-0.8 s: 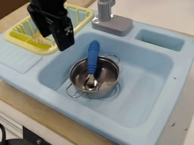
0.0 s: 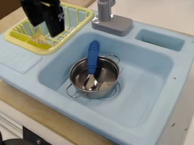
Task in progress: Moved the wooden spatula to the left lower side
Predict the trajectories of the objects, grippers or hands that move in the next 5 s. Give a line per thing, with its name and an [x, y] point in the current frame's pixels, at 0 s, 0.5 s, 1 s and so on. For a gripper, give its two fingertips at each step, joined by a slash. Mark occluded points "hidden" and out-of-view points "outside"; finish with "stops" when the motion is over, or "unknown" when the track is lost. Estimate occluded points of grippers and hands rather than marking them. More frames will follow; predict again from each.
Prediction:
wooden slotted spatula: [39, 35] [39, 35] [39, 35] [39, 35] [37, 34] [34, 34] [31, 35] [28, 23] [15, 28] [7, 38] [12, 43]
black robot gripper: [37, 25]/[56, 35] [32, 26]/[52, 35] [28, 27]/[49, 35] [27, 33]/[48, 41] [31, 36]/[48, 42] [36, 37]/[47, 42] [36, 37]/[43, 41] [37, 23]/[43, 26] [24, 23]/[32, 27] [10, 34]/[20, 35] [6, 44]/[17, 40]

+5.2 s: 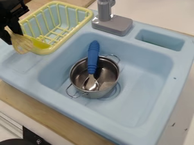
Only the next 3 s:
wooden slotted spatula: [18, 40] [19, 48] [21, 56] [22, 59] stops
black robot gripper: [10, 44]/[21, 38] [7, 51]/[20, 42] [4, 58]/[20, 46] [1, 57]/[22, 42] [0, 37]/[25, 28] [19, 26]/[47, 24] [47, 24]/[70, 30]

